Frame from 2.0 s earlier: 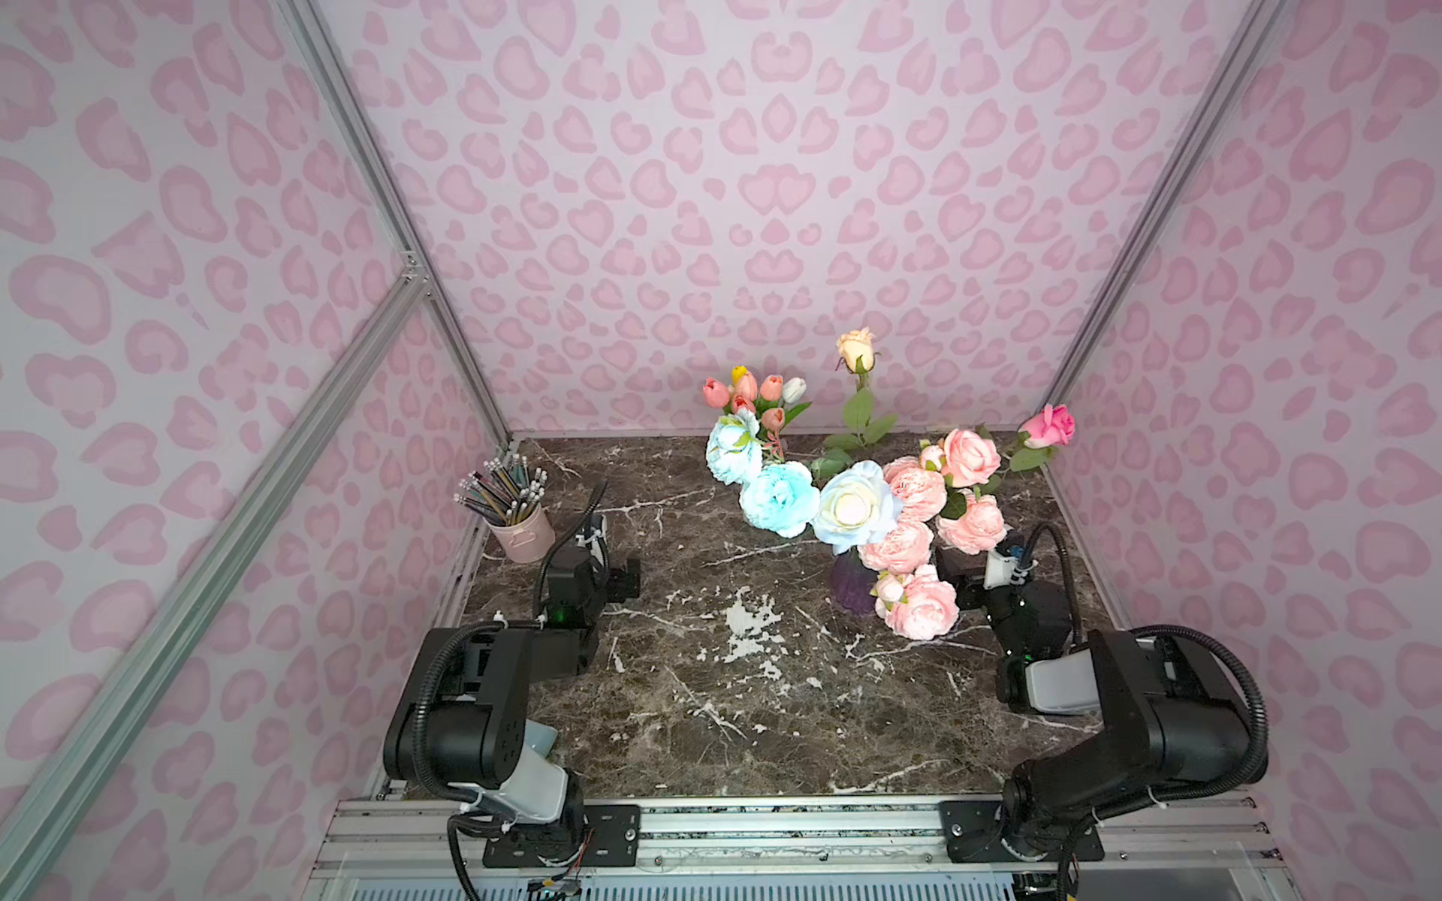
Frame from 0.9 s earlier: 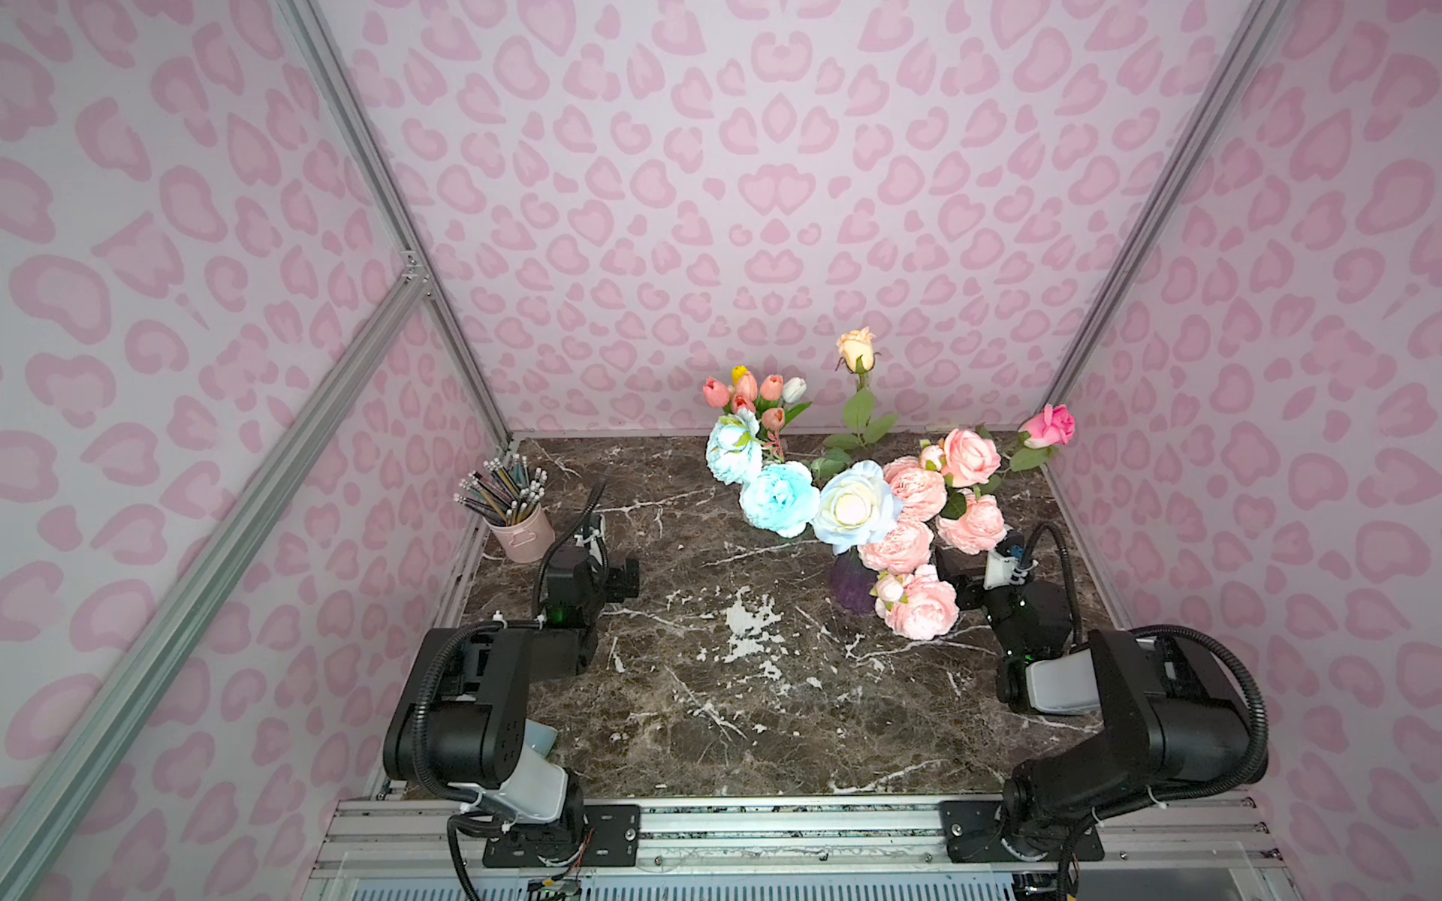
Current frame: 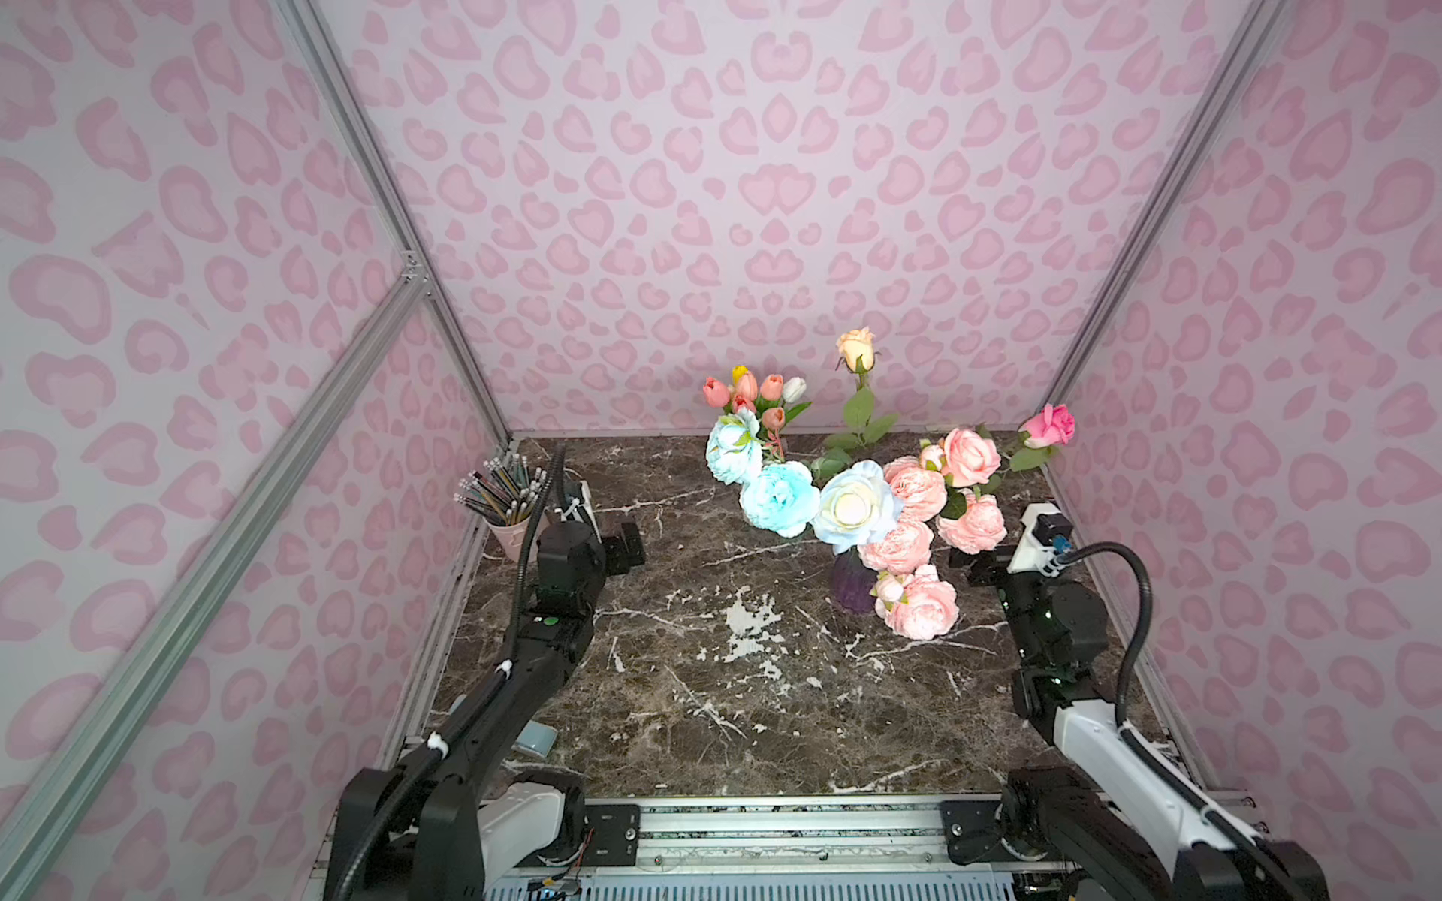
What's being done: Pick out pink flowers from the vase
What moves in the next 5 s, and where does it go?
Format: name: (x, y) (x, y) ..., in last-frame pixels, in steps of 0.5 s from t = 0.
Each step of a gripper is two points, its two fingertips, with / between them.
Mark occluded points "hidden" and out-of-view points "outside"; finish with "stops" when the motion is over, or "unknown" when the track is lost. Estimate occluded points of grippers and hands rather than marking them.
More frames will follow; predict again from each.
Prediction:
pink peony stem with two blooms: (937, 505) (931, 506) (929, 505) (931, 507) (931, 507) (931, 507) (931, 507) (935, 493) (942, 473) (893, 497) (931, 446)
light pink rose with leafy stem: (960, 471) (958, 477) (956, 476) (958, 478) (958, 478) (958, 478) (958, 478) (964, 478) (967, 462) (916, 477) (962, 430)
robot's left gripper: (576, 527)/(633, 519) (661, 587)/(720, 605) (661, 588)/(724, 612) (688, 578)/(748, 603) (706, 582)/(758, 620) (716, 583)/(764, 625) (716, 587)/(760, 626) (706, 581)/(752, 623) (711, 573)/(762, 624) (716, 567)/(767, 620) (722, 566)/(774, 618)
robot's right gripper: (958, 510)/(1019, 508) (942, 538)/(992, 522) (1035, 582)/(1079, 575) (939, 591)/(994, 584) (925, 593)/(958, 582) (929, 553)/(956, 542) (922, 534)/(931, 530) (940, 522)/(941, 522) (948, 506)/(949, 506) (898, 524)/(899, 523) (938, 487)/(939, 486)

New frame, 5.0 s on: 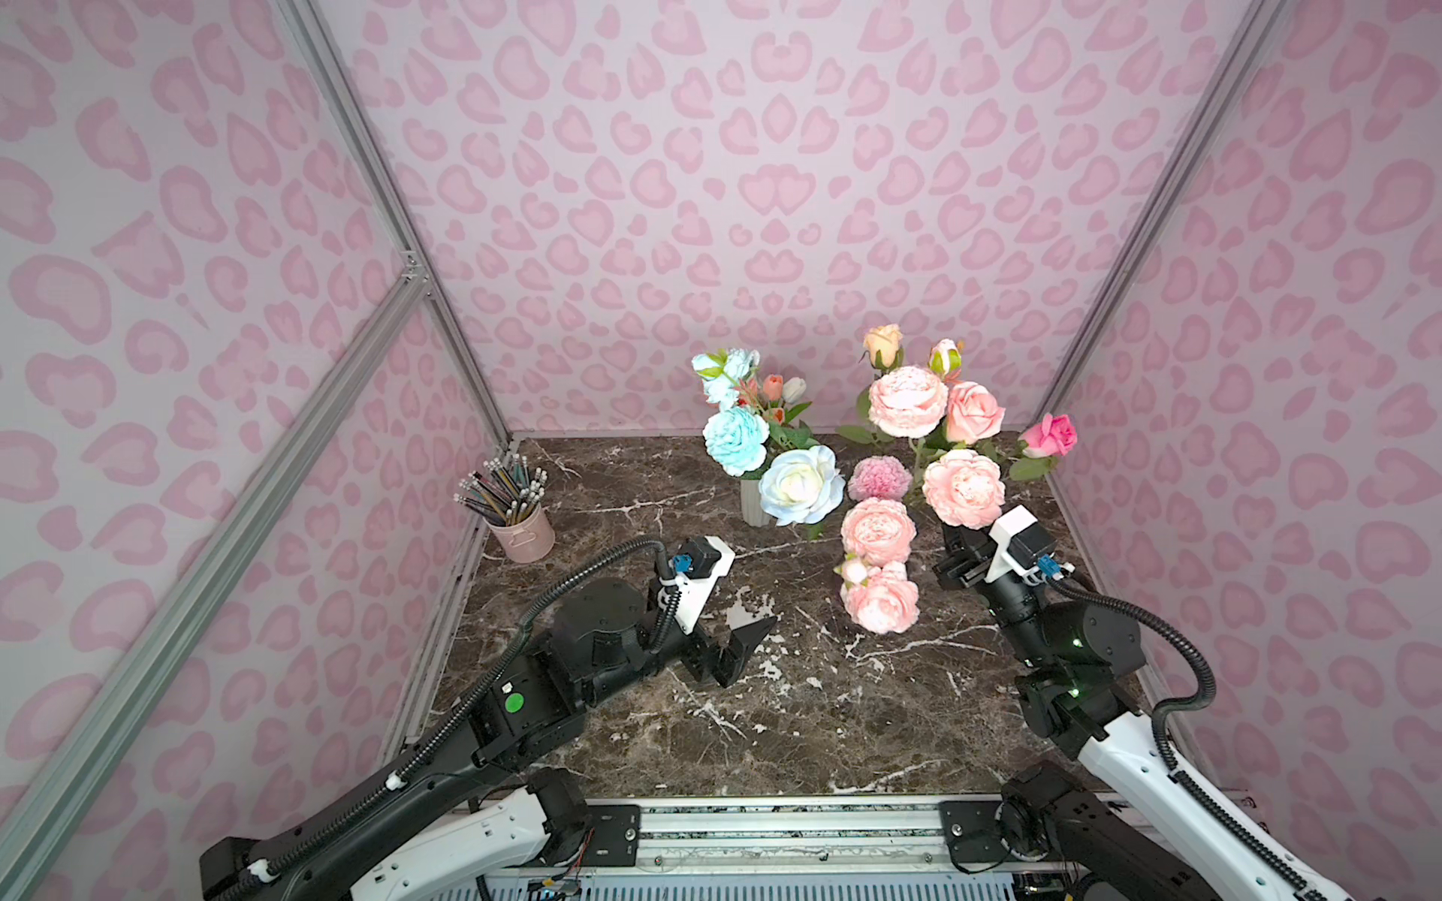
pink peony stem with two blooms: (931, 446) (969, 435) (955, 432) (950, 427) (948, 423) (959, 419) (967, 417) (938, 393) (915, 381) stops
light pink rose with leafy stem: (962, 430) (1009, 403) (1023, 432) (1027, 432) (1032, 430) (1032, 432) (1030, 436) (1018, 433) (1000, 426) (964, 405) (955, 421)
robot's left gripper: (722, 566)/(774, 618) (734, 554)/(785, 609) (767, 520)/(801, 572) (830, 479)/(856, 522) (893, 444)/(919, 487) (918, 413)/(946, 449) (934, 419)/(936, 421) (907, 396)/(909, 398) (889, 392)/(891, 394) stops
robot's right gripper: (938, 487)/(939, 486) (970, 462)/(972, 461) (958, 467)/(959, 466) (956, 456)/(958, 455) (956, 456)/(958, 455) (953, 458)/(954, 457) (949, 462)/(954, 459) (925, 470)/(940, 460) (929, 486)/(944, 477) (920, 465)/(932, 460) (919, 463)/(923, 461)

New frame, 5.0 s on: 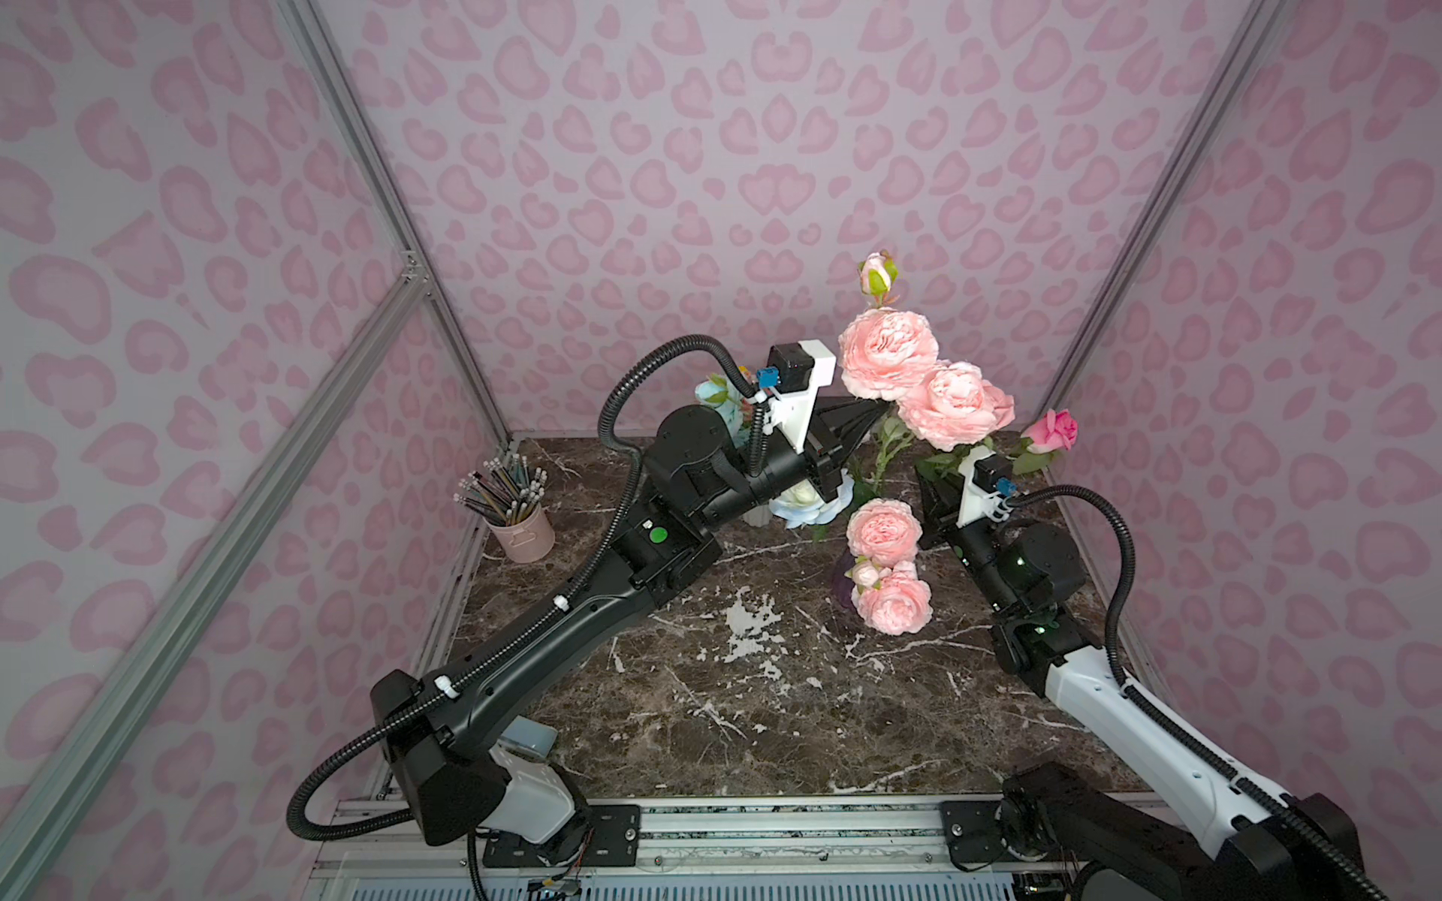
pink peony stem with two blooms: (910, 385) (876, 350) (835, 332) (826, 340) (818, 345) (806, 350) (799, 363) (793, 364) (918, 221) (1019, 173) (767, 265)
light pink rose with leafy stem: (955, 421) (992, 455) (1042, 498) (1031, 518) (1045, 521) (1053, 511) (1034, 474) stops
robot's left gripper: (884, 399)/(887, 401) (860, 337)/(862, 339) (834, 334)/(836, 336) (827, 341)/(830, 343) (819, 343)/(821, 346) (812, 353)/(814, 356) (812, 363)/(814, 366) (802, 366)/(804, 370) (747, 333)/(801, 411) (727, 411)/(777, 480) (753, 517)/(768, 548)
robot's right gripper: (919, 463)/(923, 461) (955, 457)/(985, 445) (987, 482)/(1040, 456) (980, 541)/(1029, 506) (1038, 580)/(1087, 549) (985, 597)/(1001, 577) (878, 493)/(901, 456) (863, 439)/(869, 432) (883, 387)/(884, 385) (789, 446)/(790, 444) (734, 529)/(735, 527)

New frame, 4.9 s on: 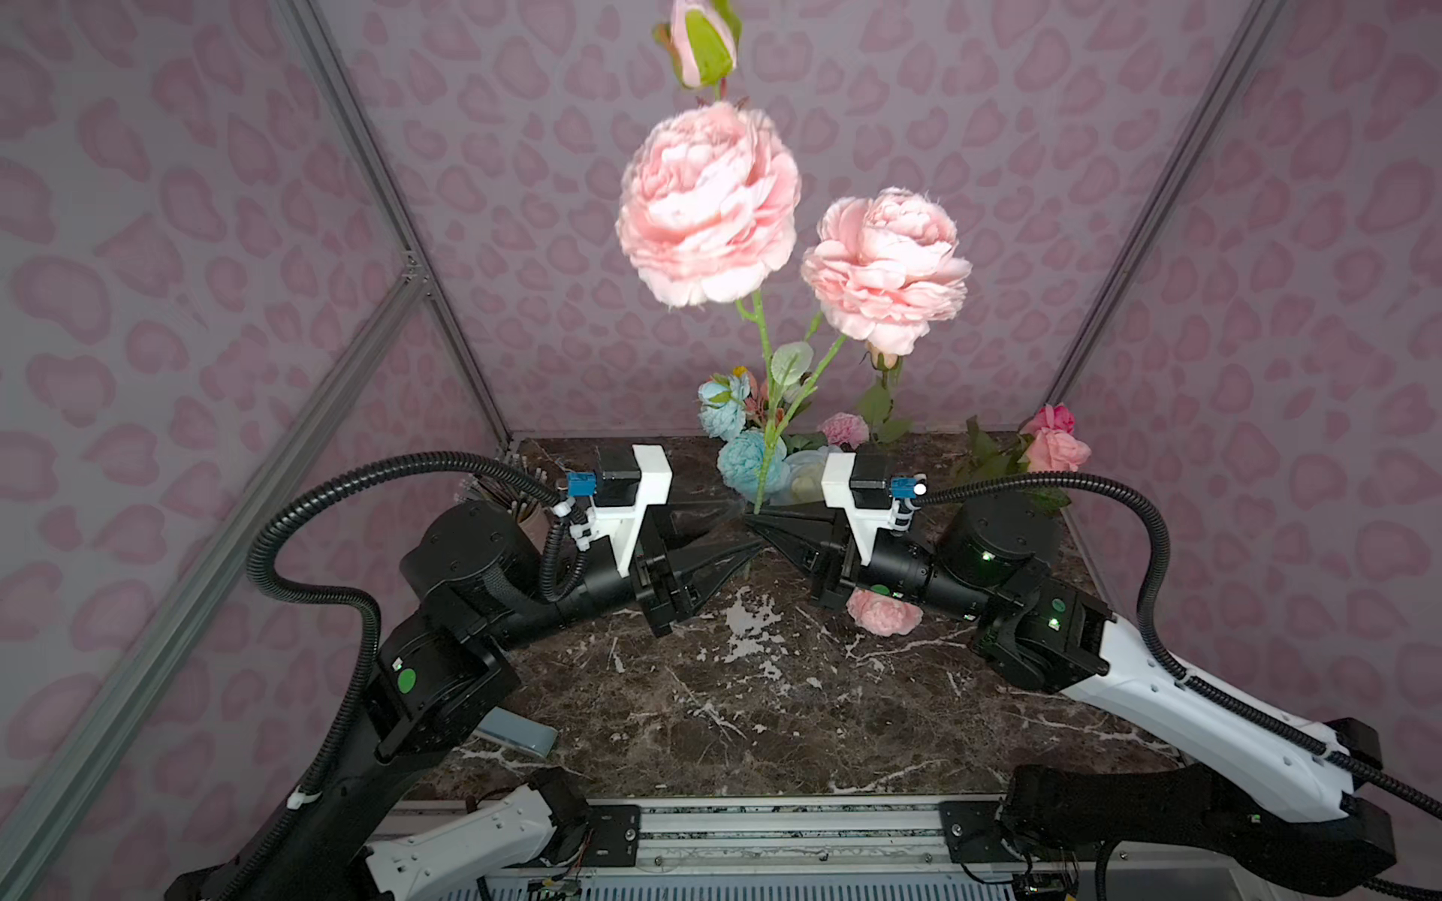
pink peony stem with two blooms: (782, 252) (727, 295) (685, 294) (564, 280) (538, 306) (636, 444) (677, 500) stops
robot's left gripper: (746, 503)/(764, 539) (745, 533)/(754, 551) (737, 528)/(752, 554) (702, 515)/(704, 518) (627, 450)/(630, 450) (677, 552)/(680, 551) (690, 577)/(692, 576) (669, 596)/(683, 594) (658, 576)/(687, 573) (692, 608)/(719, 614) (694, 603)/(720, 614)
robot's right gripper: (745, 516)/(746, 515) (731, 543)/(732, 541) (720, 559)/(721, 558) (724, 573)/(739, 533) (781, 500)/(800, 472) (871, 476)/(891, 456) (882, 492)/(903, 473) (892, 488)/(914, 470) (971, 434)/(999, 433) (946, 467)/(968, 466) (956, 570)/(975, 566)

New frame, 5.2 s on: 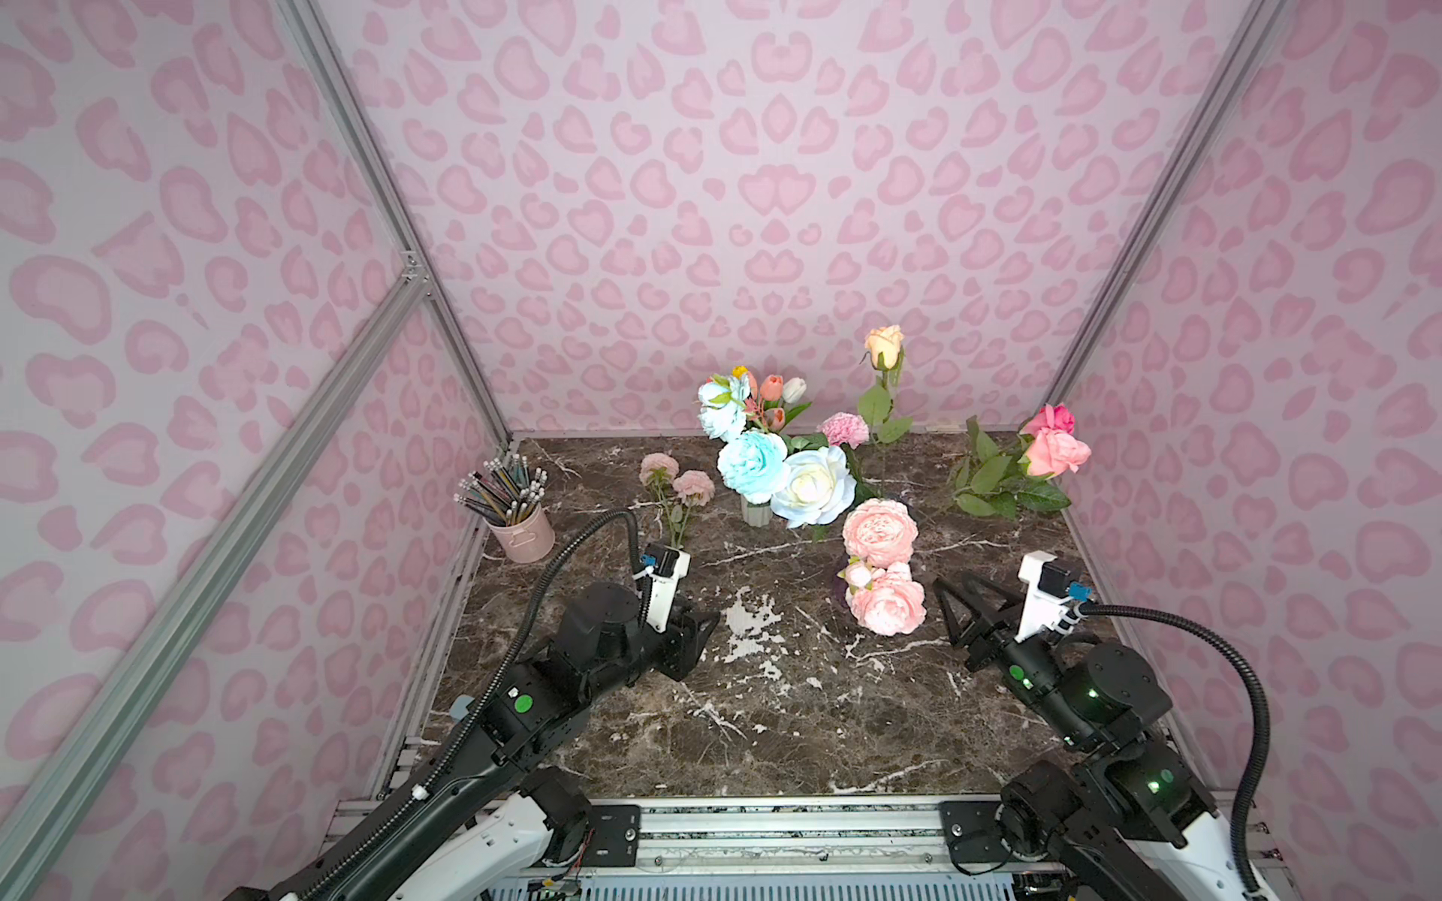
light pink rose with leafy stem: (1023, 471) (1023, 471) (1023, 470) (1025, 468) (1052, 461) (1151, 446) (1099, 468) (1008, 470) (907, 464) (828, 460) (819, 452)
robot's left gripper: (692, 603)/(717, 615) (690, 601)/(716, 614) (690, 601)/(717, 614) (691, 601)/(718, 614) (711, 599)/(737, 619) (725, 605)/(748, 628) (735, 602)/(756, 630) (729, 590)/(751, 618) (732, 588)/(754, 625) (759, 577)/(778, 614) (774, 589)/(775, 592)
robot's right gripper: (936, 580)/(960, 572) (931, 547)/(957, 543) (935, 514)/(956, 514) (937, 500)/(937, 500) (964, 485)/(965, 485) (1031, 459)/(1032, 458) (976, 514)/(977, 513) (877, 583)/(877, 581) (787, 551)/(788, 550) (769, 535)/(770, 534) (771, 538)/(771, 537)

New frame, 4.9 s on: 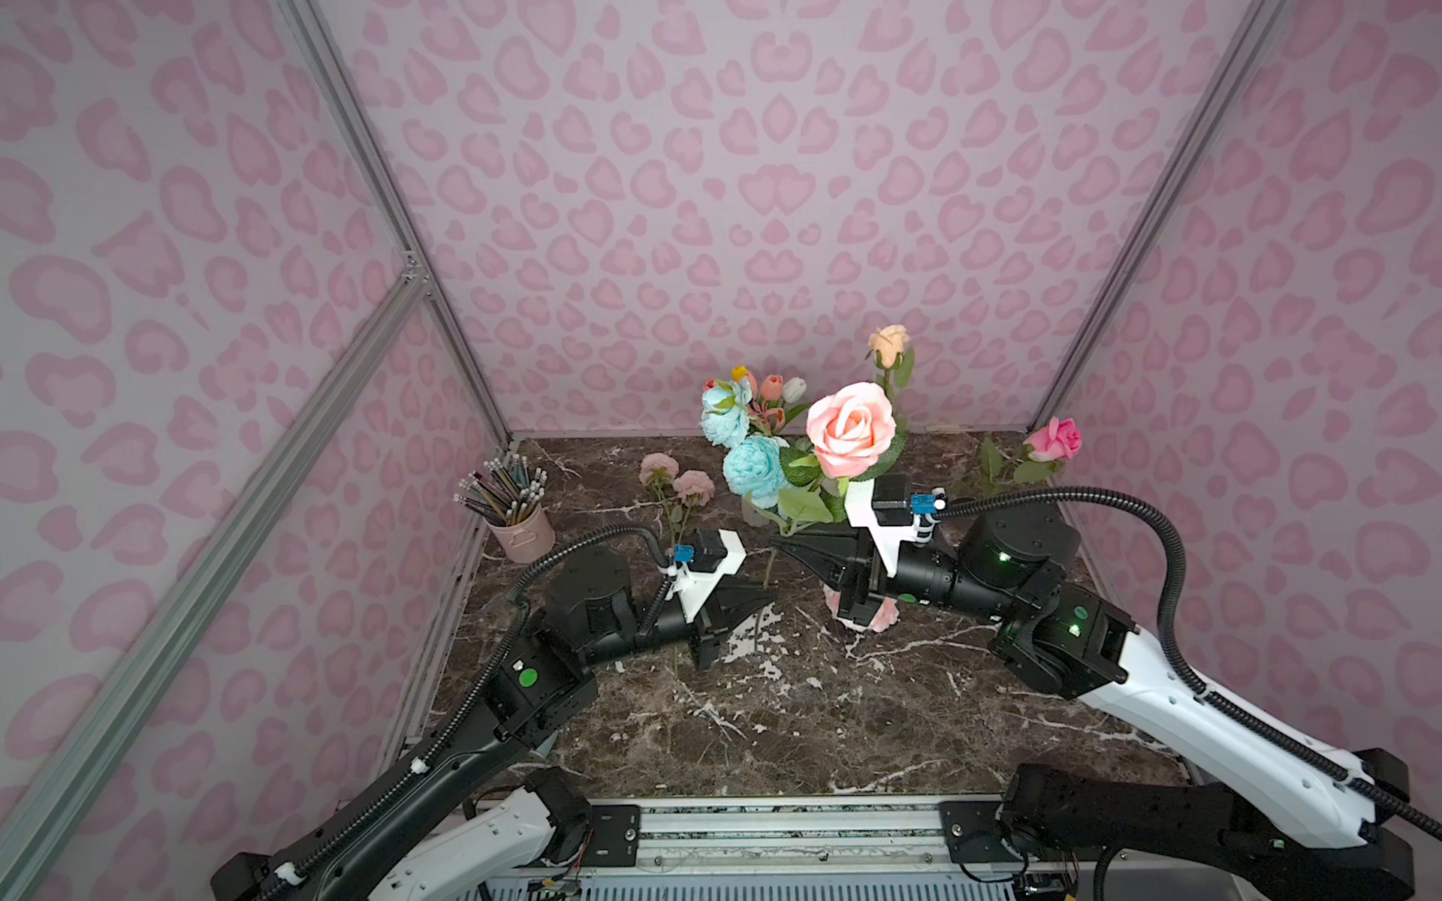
light pink rose with leafy stem: (834, 462) (762, 412) (654, 377) (648, 415) (647, 447) (657, 471) (673, 493) stops
robot's left gripper: (775, 590)/(775, 591) (756, 570)/(758, 572) (690, 490)/(693, 491) (668, 497)/(670, 497) (668, 540)/(670, 539) (674, 561)/(676, 560) (681, 578)/(684, 577) (659, 566)/(681, 560) (699, 566)/(724, 569) (709, 598)/(731, 607) (712, 604)/(732, 614)
robot's right gripper: (771, 539)/(771, 537) (791, 548)/(804, 510) (852, 535)/(871, 491) (951, 450)/(981, 437) (947, 487)/(982, 477) (926, 503)/(960, 491) (925, 507)/(960, 495) (926, 504)/(963, 493) (965, 481)/(990, 482) (916, 571)/(938, 565) (881, 564)/(906, 544)

